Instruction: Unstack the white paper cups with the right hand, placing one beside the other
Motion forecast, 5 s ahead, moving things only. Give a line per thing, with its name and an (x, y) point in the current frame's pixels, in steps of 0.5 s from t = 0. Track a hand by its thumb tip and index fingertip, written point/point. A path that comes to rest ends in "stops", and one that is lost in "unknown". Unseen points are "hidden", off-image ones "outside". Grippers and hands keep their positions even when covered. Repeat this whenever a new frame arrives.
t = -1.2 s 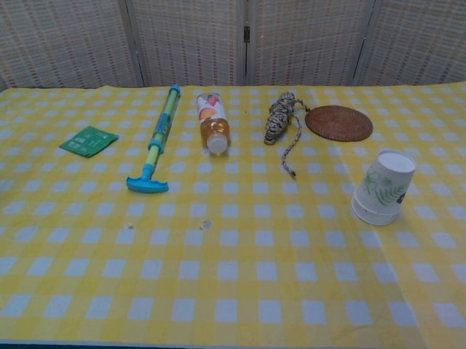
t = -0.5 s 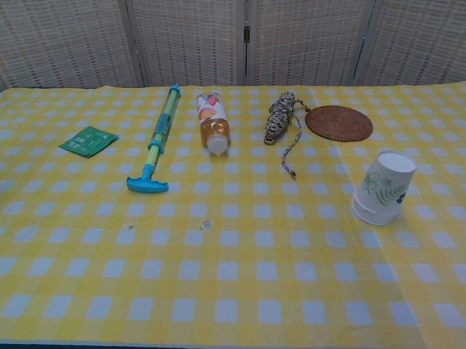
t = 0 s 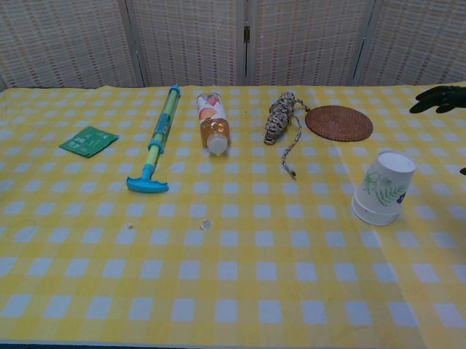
white paper cup with green leaf print: (385, 183) (385, 183) (385, 183) (385, 181) (391, 162) (391, 134) (360, 139) (328, 175) (328, 185) (328, 190) (328, 192)
five-fingered robot hand: (461, 172)/(411, 111) (421, 175)/(376, 134) (408, 177)/(369, 147) (404, 174)/(370, 152) (413, 153)/(378, 133) (418, 123)/(379, 103) (387, 129)/(348, 108) (348, 166)/(315, 147) (344, 177)/(314, 160) (344, 181)/(314, 165) (345, 177)/(310, 156)

